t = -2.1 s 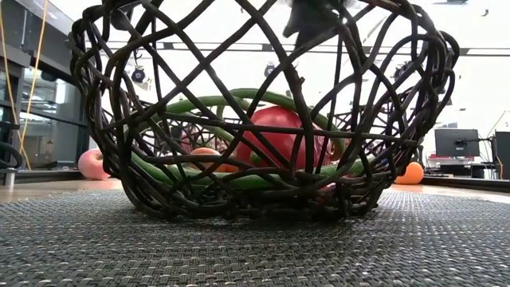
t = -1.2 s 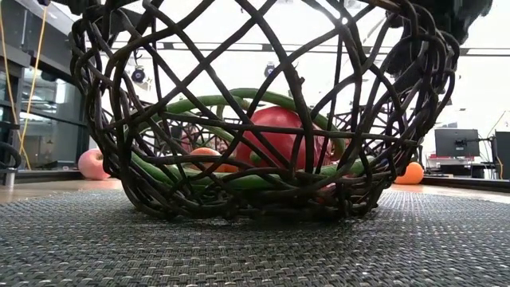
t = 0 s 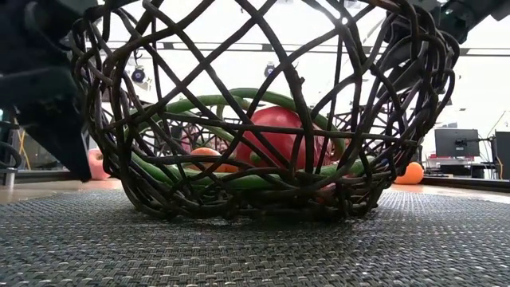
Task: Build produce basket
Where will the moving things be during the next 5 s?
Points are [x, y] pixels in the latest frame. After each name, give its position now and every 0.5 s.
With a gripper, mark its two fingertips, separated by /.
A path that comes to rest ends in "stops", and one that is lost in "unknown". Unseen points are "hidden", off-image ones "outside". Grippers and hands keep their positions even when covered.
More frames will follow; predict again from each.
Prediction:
black wicker basket: [265, 100] [259, 107] [258, 112] [258, 118] [257, 120] [268, 124] [262, 134] stops
grey woven placemat: [255, 242] [255, 238] [256, 231] [256, 224] [257, 222] [258, 218] [258, 205] stops
robot's left gripper: [85, 163]/[85, 163] [106, 180]/[106, 180] [128, 176]/[128, 176] [129, 176]/[129, 176] [129, 176]/[129, 176] [130, 175]/[130, 175] [135, 173]/[135, 173] [138, 167]/[138, 167] [131, 126]/[131, 126] outside outside
robot's right gripper: [371, 76]/[376, 96] [369, 76]/[376, 97] [371, 79]/[378, 100] [411, 154]/[414, 164] [410, 176]/[410, 176] [412, 194]/[412, 194] [399, 190]/[399, 190] [388, 179]/[388, 179] [386, 151]/[386, 151] [362, 42]/[362, 42] outside

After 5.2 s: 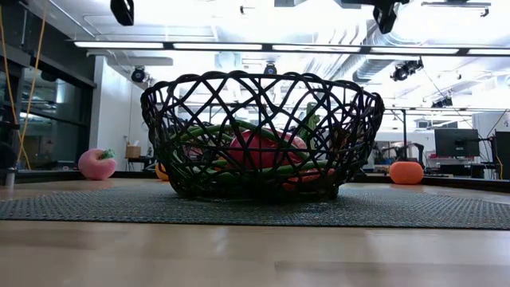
dark round fruit: hidden hidden hidden hidden hidden hidden hidden hidden hidden [413, 8] [335, 8]
robot's right gripper: outside outside outside/[345, 9] outside/[348, 13] [462, 1]/[480, 49] outside outside outside outside outside outside/[295, 11]

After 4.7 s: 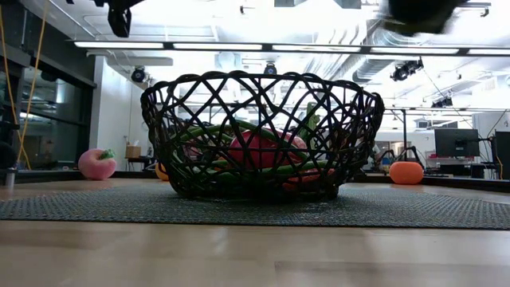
dark round fruit: [413, 8] [284, 8] hidden hidden hidden hidden [265, 119] [239, 132] [217, 142] [213, 145] [210, 147]
robot's right gripper: outside/[420, 34] outside/[280, 19] outside outside outside [265, 82]/[275, 99] [252, 122]/[275, 133] [248, 124]/[275, 138] [249, 133]/[276, 146] [244, 131]/[281, 148] [249, 81]/[281, 103]

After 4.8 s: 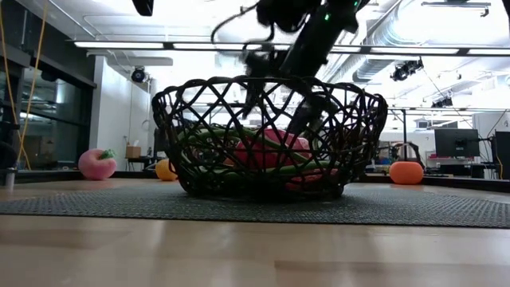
robot's right gripper: [244, 120]/[281, 139] [272, 20]/[293, 47] outside/[291, 2] outside/[295, 4] outside/[296, 3] outside/[296, 3] outside/[426, 53] outside outside outside outside

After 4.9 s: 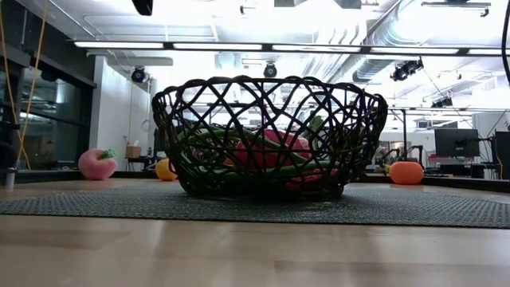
yellow banana: hidden hidden hidden [410, 2] hidden hidden [283, 22] [291, 87] [291, 102] [297, 117] [306, 132]
robot's right gripper: outside outside outside outside/[356, 5] outside outside [276, 31]/[278, 40] [309, 107]/[318, 110] [310, 121]/[322, 122] [309, 134]/[327, 134] [309, 125]/[330, 127]

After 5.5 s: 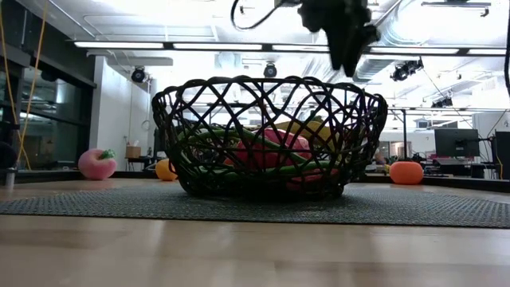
robot's left gripper: outside outside outside outside outside outside outside outside [165, 38]/[181, 29] [109, 104]/[127, 113] [104, 122]/[124, 134]
robot's right gripper: [335, 73]/[348, 79] [370, 71]/[380, 88] outside outside outside outside outside outside outside outside outside

